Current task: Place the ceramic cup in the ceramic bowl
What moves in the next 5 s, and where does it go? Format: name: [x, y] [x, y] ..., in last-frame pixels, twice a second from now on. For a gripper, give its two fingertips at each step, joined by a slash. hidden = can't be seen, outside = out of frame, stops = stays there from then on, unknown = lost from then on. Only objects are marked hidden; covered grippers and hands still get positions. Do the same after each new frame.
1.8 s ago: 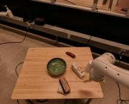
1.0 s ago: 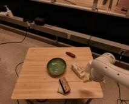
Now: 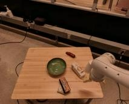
robot's right gripper: [102, 86]/[85, 83] [102, 86]/[85, 83] [105, 85]/[88, 79] [108, 87]/[92, 76] [111, 87]/[96, 75] [116, 83]/[101, 71] [117, 77]/[104, 65] [120, 75]/[109, 63] [120, 75]/[109, 63] [108, 74]/[98, 64] [106, 73]/[96, 63]

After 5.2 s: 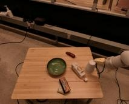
white cup: [90, 67] [90, 67] [90, 67] [90, 67] [90, 67] [90, 67] [90, 67] [88, 64] [82, 58] [77, 59] [72, 60]
robot's right gripper: [105, 72]/[95, 63] [103, 70]/[93, 61] [102, 69]/[91, 60] [99, 70]/[88, 62] [97, 69]/[87, 62] [94, 68]/[87, 64] [91, 66]/[90, 66] [90, 61]/[89, 61] [83, 56]/[83, 56] [73, 57]/[72, 57] [69, 59]/[68, 59]

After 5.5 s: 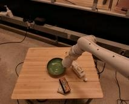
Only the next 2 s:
white cup: [68, 61] [64, 61] [61, 60] [57, 60] [53, 63]
robot's right gripper: [69, 59]/[68, 59] [65, 57]/[64, 57] [61, 58]/[60, 58] [59, 58]/[54, 59] [59, 60]/[48, 62]

